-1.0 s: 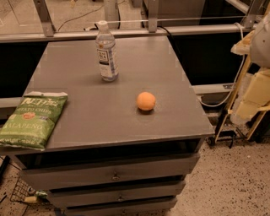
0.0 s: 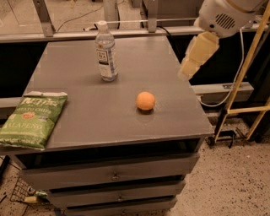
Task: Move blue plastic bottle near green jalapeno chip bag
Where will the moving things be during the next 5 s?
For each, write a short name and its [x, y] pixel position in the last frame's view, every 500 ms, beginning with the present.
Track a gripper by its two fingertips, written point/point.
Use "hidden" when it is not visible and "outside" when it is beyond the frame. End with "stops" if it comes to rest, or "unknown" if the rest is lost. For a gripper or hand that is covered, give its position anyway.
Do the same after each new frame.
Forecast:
clear plastic bottle with white cap: [107, 53] [107, 53] [107, 53] [107, 53] [107, 53] [107, 53] [107, 53] [105, 54] [102, 55] [103, 51] [99, 54]
robot gripper with yellow fingers: [181, 78]/[194, 25] [162, 79]/[177, 29] [142, 80]/[160, 34] [124, 79]/[144, 37] [109, 76]/[131, 36] [99, 68]/[121, 31] [93, 63]/[114, 29] [90, 59]/[107, 30] [90, 53]/[98, 37] [92, 48]/[99, 33] [88, 53]/[94, 36]

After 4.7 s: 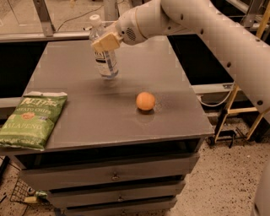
clear plastic bottle with white cap: [104, 49] [96, 57] [91, 63] [83, 70] [67, 80] [56, 89] [53, 96] [52, 99] stops
robot gripper with yellow fingers: [93, 47]/[99, 32] [86, 56]/[92, 39] [81, 63]/[88, 45] [73, 71]/[79, 51] [57, 81]/[63, 60] [44, 91]/[51, 69] [40, 96]/[48, 75] [39, 99]/[46, 77] [38, 100]/[45, 78] [38, 111]/[47, 73] [43, 118]/[50, 67]

